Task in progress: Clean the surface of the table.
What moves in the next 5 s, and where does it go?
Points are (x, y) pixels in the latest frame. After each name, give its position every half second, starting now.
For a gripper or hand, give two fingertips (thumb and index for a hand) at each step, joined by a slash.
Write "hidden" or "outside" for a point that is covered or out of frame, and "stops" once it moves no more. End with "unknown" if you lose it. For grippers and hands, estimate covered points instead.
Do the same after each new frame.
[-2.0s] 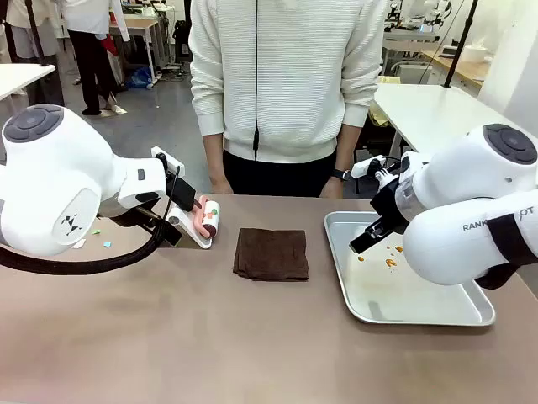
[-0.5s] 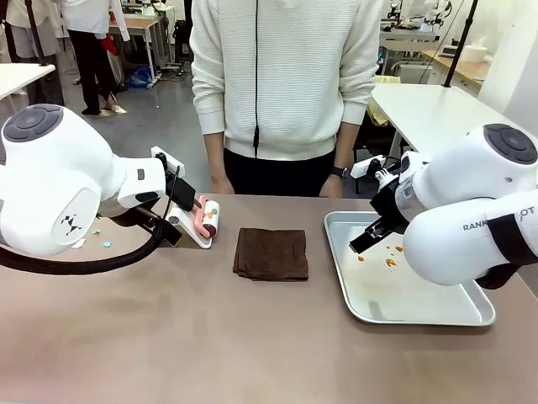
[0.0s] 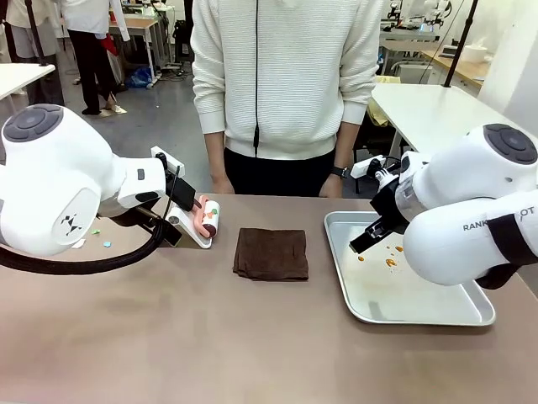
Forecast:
robot's left gripper: (176, 244)/(146, 225) (162, 262)/(128, 253) (107, 204)/(77, 215) outside outside outside outside (75, 142)/(65, 170) (114, 166)/(98, 186) (123, 169)/(106, 188) (121, 171)/(104, 190)
robot's right gripper: (379, 228)/(352, 247) (403, 246)/(369, 255) (444, 240)/(416, 226) outside outside outside outside (483, 206)/(459, 180) (361, 241)/(323, 223) (321, 253)/(284, 237) (321, 253)/(284, 238)

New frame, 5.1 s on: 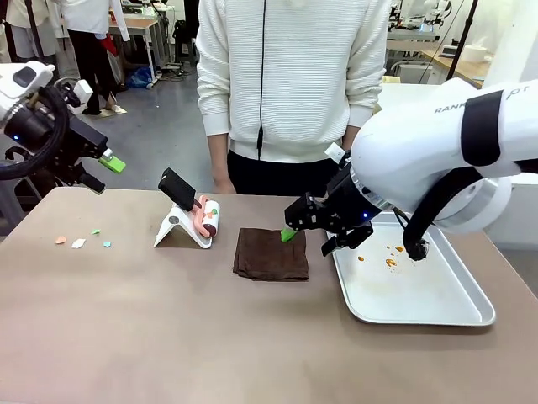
pink lint roller with black handle: (192, 205) (192, 205) (192, 205) (192, 205) (192, 205) (193, 204) (194, 204) (196, 202) (197, 200) (195, 181) (160, 170)
brown cloth: (272, 254) (272, 254) (272, 254) (272, 254) (272, 254) (272, 254) (272, 254) (274, 254) (276, 254) (268, 251) (280, 227)
robot's left gripper: (122, 171)/(105, 190) (154, 166)/(132, 188) (170, 169)/(148, 191) (178, 171)/(156, 194) (180, 172)/(158, 194) (175, 185)/(174, 186) (177, 186)/(177, 186) (180, 184)/(174, 189) (180, 183)/(175, 188) (179, 170)/(174, 176) (137, 149)/(135, 157)
robot's right gripper: (321, 253)/(284, 238) (309, 239)/(274, 226) (310, 240)/(276, 232) (312, 245)/(277, 240) (316, 252)/(281, 248) (316, 252)/(281, 248) (306, 252)/(284, 249) (298, 250)/(293, 249) (297, 250)/(293, 249) (284, 243)/(281, 242) (271, 202)/(269, 199)

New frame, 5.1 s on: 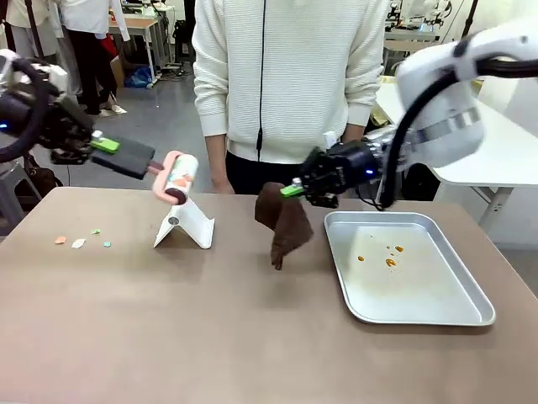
pink lint roller with black handle: (151, 168) (81, 195) (22, 218) (8, 220) stops
brown cloth: (283, 221) (366, 236) (444, 244) (505, 223) (529, 215) stops
hand on the left: (233, 200)/(226, 209) (233, 200)/(227, 209) (234, 200)/(227, 209) (234, 200)/(227, 209) (233, 200)/(226, 208) (232, 199)/(225, 208) (230, 200)/(223, 208) (230, 200)/(223, 209) (204, 182)/(188, 191) (163, 158)/(132, 167) (161, 158)/(129, 168)
robot's left gripper: (124, 150)/(122, 158) (31, 172)/(34, 181) outside outside outside stops
robot's right gripper: (278, 199)/(277, 195) (349, 237)/(348, 233) (459, 223)/(461, 218) outside outside stops

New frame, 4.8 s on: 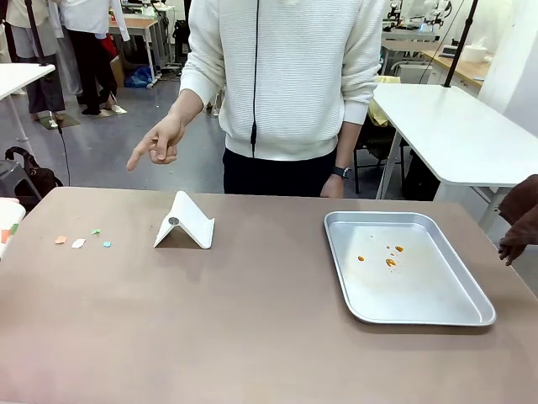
pink lint roller with black handle: (6, 222) (6, 222) (10, 227) (18, 227) (15, 231) (23, 238) (41, 234) (62, 227) (85, 221) (104, 219) (97, 214)
hand on the left: (161, 159)/(129, 169) (162, 157)/(129, 167) (164, 156)/(132, 166) (165, 156)/(135, 167) (166, 156)/(136, 167) (166, 157)/(136, 167) (168, 159)/(139, 170) (171, 162)/(143, 173) (208, 179)/(201, 184) (211, 197)/(204, 206) (200, 199)/(194, 209)
hand on the right: (321, 202)/(327, 211) (321, 202)/(327, 211) (320, 201)/(326, 210) (321, 201)/(327, 210) (321, 201)/(327, 210) (321, 201)/(327, 210) (321, 201)/(327, 210) (320, 201)/(326, 210) (313, 202)/(319, 211) (302, 201)/(308, 211) (302, 206)/(308, 215)
robot's left gripper: outside outside outside outside outside outside outside (28, 217)/(23, 225) (57, 210)/(52, 217) (80, 207)/(75, 214) (78, 202)/(74, 208)

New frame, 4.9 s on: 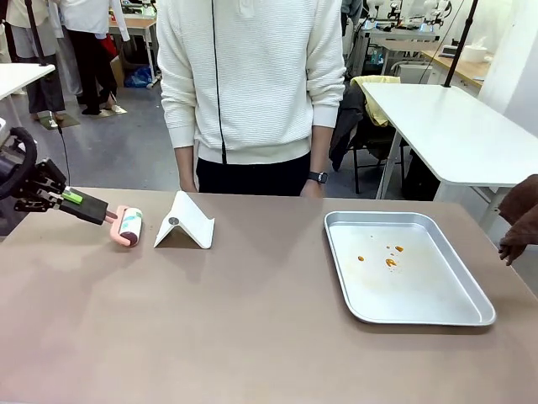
pink lint roller with black handle: (104, 216) (69, 204) (34, 192) (13, 185) (15, 183) stops
brown cloth: (527, 215) (527, 215) (527, 215) (527, 215) (527, 215) (527, 215) (487, 215) (446, 216) (421, 224) (417, 244) (412, 257)
hand on the left: (198, 199)/(192, 209) (211, 199)/(205, 208) (224, 199)/(218, 208) (234, 199)/(227, 208) (238, 199)/(231, 208) (242, 199)/(235, 208) (241, 200)/(234, 208) stops
hand on the right: (300, 206)/(306, 215) (311, 205)/(317, 214) (321, 204)/(327, 214) (328, 204)/(334, 213) (330, 204)/(336, 213) (331, 204)/(337, 213) (331, 204)/(337, 213) (331, 204)/(336, 213) stops
robot's left gripper: (81, 204)/(77, 211) (35, 166)/(34, 174) outside outside stops
robot's right gripper: outside outside outside outside outside outside outside (449, 184)/(449, 180) (434, 205)/(433, 203) (425, 234)/(422, 232) (400, 254)/(397, 252)

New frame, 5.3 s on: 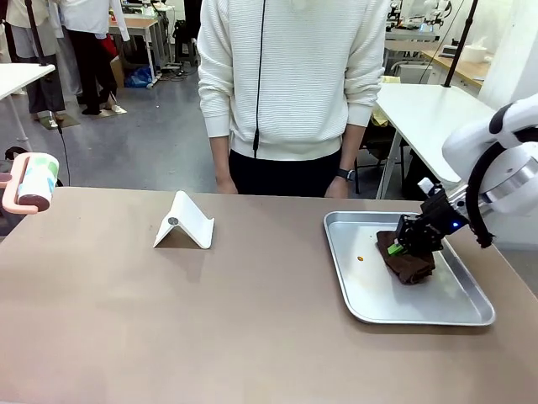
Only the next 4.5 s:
brown cloth: (406, 258) (376, 266) (373, 270) (390, 258) (401, 247) (399, 248) (378, 215) (429, 193) (478, 189) (489, 199)
robot's right gripper: (393, 255)/(391, 253) (361, 264)/(359, 262) (359, 274)/(356, 273) (374, 258)/(372, 256) (388, 241)/(386, 239) (385, 242)/(383, 239) (388, 198)/(388, 194) (427, 174)/(429, 169) (499, 158)/(501, 153) (498, 180)/(500, 175)

